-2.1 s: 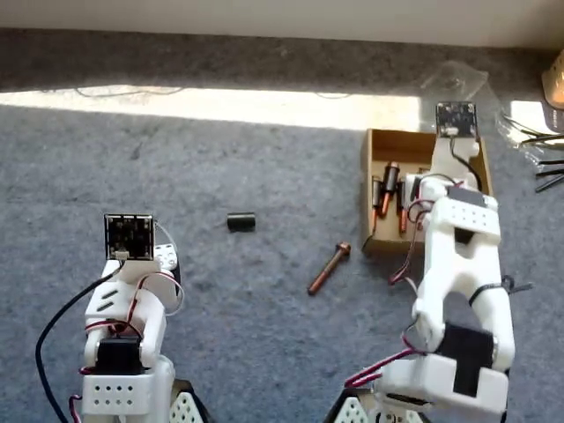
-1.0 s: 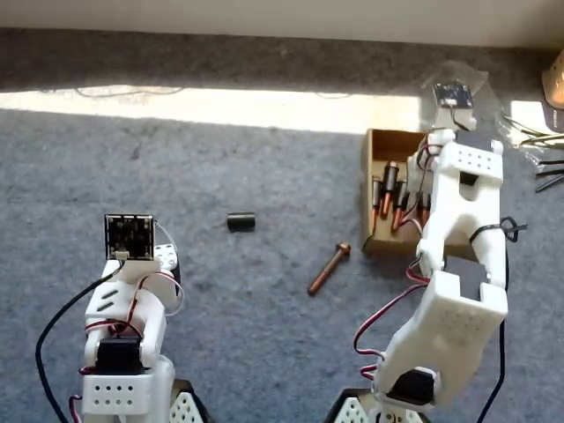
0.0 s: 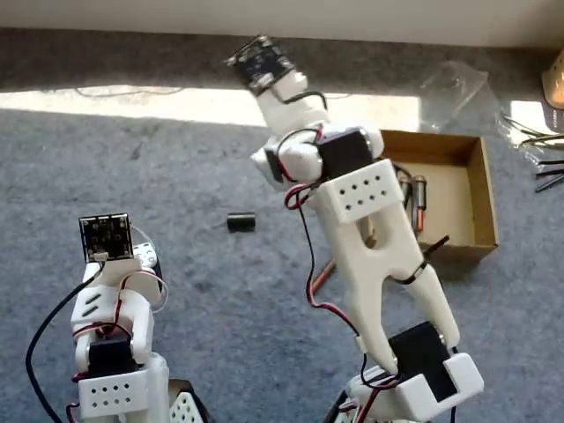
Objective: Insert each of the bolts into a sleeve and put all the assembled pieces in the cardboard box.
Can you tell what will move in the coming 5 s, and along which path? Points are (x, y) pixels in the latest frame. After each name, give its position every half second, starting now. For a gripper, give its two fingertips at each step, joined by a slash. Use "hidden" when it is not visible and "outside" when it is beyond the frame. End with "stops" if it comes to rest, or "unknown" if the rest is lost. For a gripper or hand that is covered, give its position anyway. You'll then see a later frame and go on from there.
left gripper: (129, 256)/(134, 256) (126, 256)/(131, 256) (124, 256)/(130, 256) (120, 257)/(126, 257) (115, 258)/(120, 258) stops
right gripper: (283, 157)/(293, 152) (259, 195)/(263, 186) (249, 220)/(250, 209) (245, 230)/(245, 215) (240, 231)/(241, 212) (239, 231)/(244, 212) (241, 231)/(253, 214) (241, 235)/(255, 219) (244, 237)/(258, 223) stops

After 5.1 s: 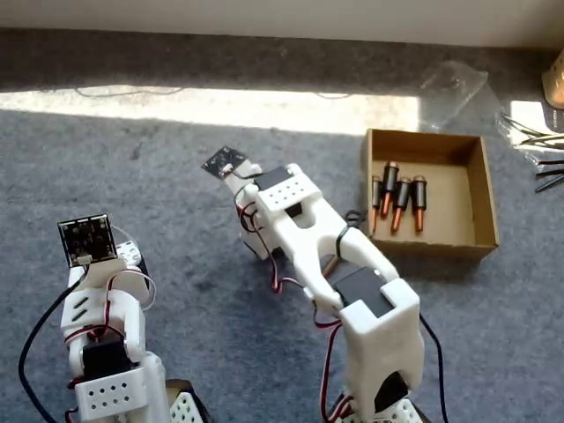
black sleeve: hidden hidden (270, 182) (320, 199) (362, 212) (389, 217) (417, 222) (439, 217) (447, 205) stops
left gripper: (114, 257)/(119, 257) (114, 257)/(119, 257) (114, 257)/(119, 257) (115, 256)/(120, 256) (129, 251)/(134, 251) (162, 240)/(166, 240) (194, 228)/(199, 229) (228, 231)/(232, 234) (260, 242)/(264, 246) (287, 231)/(293, 235) (314, 236)/(328, 247)
right gripper: (248, 234)/(260, 224) (256, 214)/(269, 204) (264, 188)/(279, 176) (312, 202)/(329, 194) (352, 211)/(371, 206) (379, 213)/(399, 211) (407, 215)/(427, 216) (428, 208)/(450, 212) (436, 195)/(459, 202) stops

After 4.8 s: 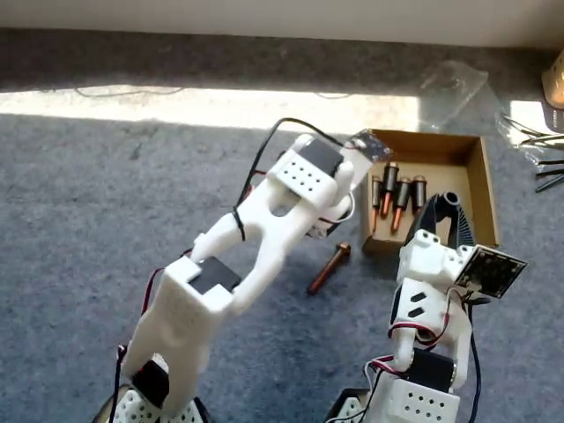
black sleeve: (448, 204) (448, 204) (448, 204) (448, 204) (448, 204) (448, 204) (448, 204) (448, 204) (441, 204) (391, 204) (315, 220)
copper bolt: (330, 268) (330, 268) (330, 268) (330, 268) (330, 268) (332, 267) (337, 263) hidden (284, 211) (256, 220) (188, 221)
left gripper: (307, 234)/(319, 243) (324, 240)/(341, 252) (327, 247)/(346, 261) (327, 251)/(346, 264) (328, 253)/(345, 265) (333, 253)/(344, 261) (337, 249)/(347, 257) (320, 229)/(330, 236) (294, 204)/(305, 211) (259, 203)/(270, 211) (186, 201)/(200, 205)
right gripper: (437, 195)/(459, 201) (437, 195)/(459, 201) (437, 195)/(459, 201) (437, 195)/(459, 201) (437, 195)/(459, 201) (437, 195)/(459, 201) (437, 195)/(459, 201) (437, 195)/(459, 201) (431, 195)/(453, 200) (380, 197)/(401, 195) (303, 216)/(325, 208)

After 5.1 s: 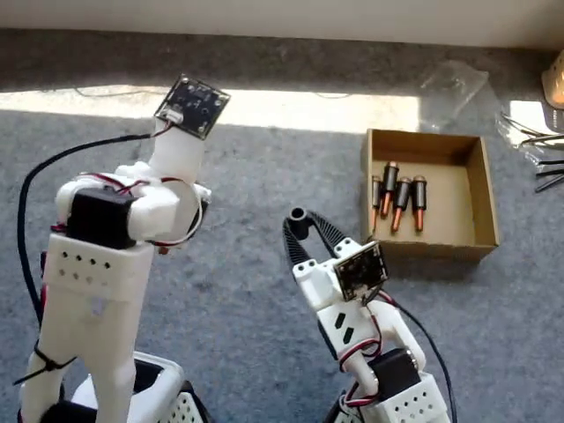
black sleeve: (299, 224) (294, 221) (289, 219) (289, 219) (289, 219) (289, 219) (289, 219) (285, 220) (281, 223) hidden hidden
copper bolt: (173, 220) hidden hidden (215, 130) (235, 141) (256, 153) (224, 138) (244, 154) (278, 181) (285, 190) (284, 182)
left gripper: (170, 200)/(184, 204) (177, 168)/(191, 171) (183, 137)/(198, 138) (212, 111)/(232, 119) (229, 125)/(252, 130) (249, 136)/(273, 143) (211, 123)/(234, 122) (234, 138)/(255, 138) (270, 163)/(292, 167) (280, 170)/(302, 175) (278, 162)/(300, 166)
right gripper: (286, 220)/(308, 211) (281, 218)/(303, 208) (276, 215)/(298, 205) (276, 216)/(298, 206) (276, 216)/(298, 206) (276, 216)/(298, 206) (276, 216)/(298, 206) (272, 216)/(294, 207) (268, 220)/(290, 210) stops

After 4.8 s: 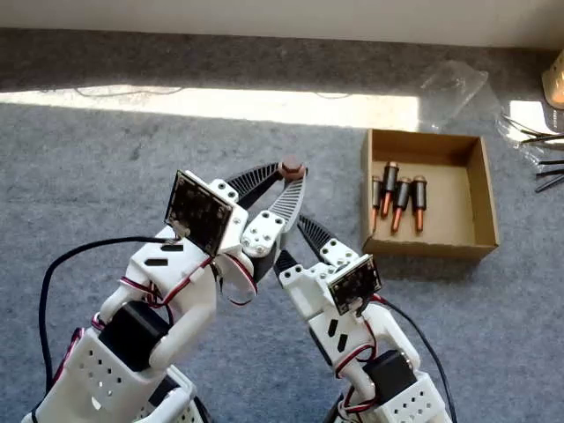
copper bolt: (288, 185) (277, 178) (276, 179) (275, 183) (277, 191) (278, 196) (279, 201) (278, 209) (276, 219) stops
left gripper: (285, 164)/(306, 168) (269, 159)/(291, 162) (267, 161)/(289, 165) (267, 165)/(288, 168) (269, 174)/(289, 176) (270, 178)/(291, 181) (272, 182)/(292, 185) (270, 189)/(291, 193) (266, 200)/(289, 204) (267, 200)/(301, 212) (268, 199)/(314, 219)

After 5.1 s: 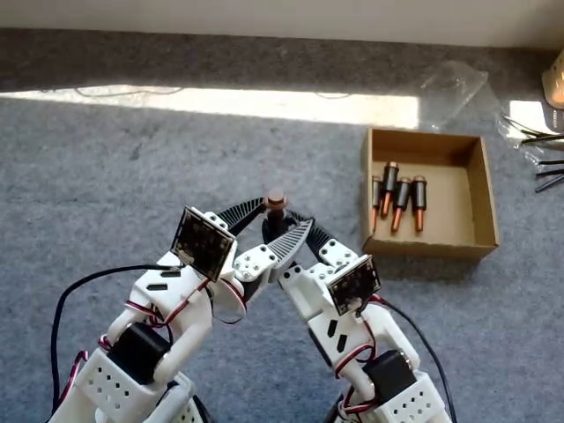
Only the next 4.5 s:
black sleeve: (278, 226) (279, 226) (279, 226) (283, 224) (283, 224) (290, 221) (309, 215) (327, 209) (370, 214) (405, 208)
copper bolt: (278, 219) (279, 225) (279, 224) (284, 223) (284, 223) (291, 220) (309, 214) (327, 207) (370, 212) (406, 204)
left gripper: (268, 198)/(313, 220) (253, 183)/(296, 202) (235, 174)/(272, 190) (157, 153)/(161, 154) (151, 168)/(156, 169) (150, 189)/(155, 189) (155, 219)/(160, 220) (159, 250)/(165, 251) (161, 293)/(167, 293) (161, 296)/(167, 297)
right gripper: (264, 221)/(288, 211) (265, 221)/(289, 211) (266, 221)/(290, 211) (271, 219)/(293, 209) (271, 219)/(293, 209) (278, 216)/(301, 207) (296, 209)/(320, 202) (315, 202)/(339, 197) (358, 206)/(383, 202) (393, 197)/(419, 196)

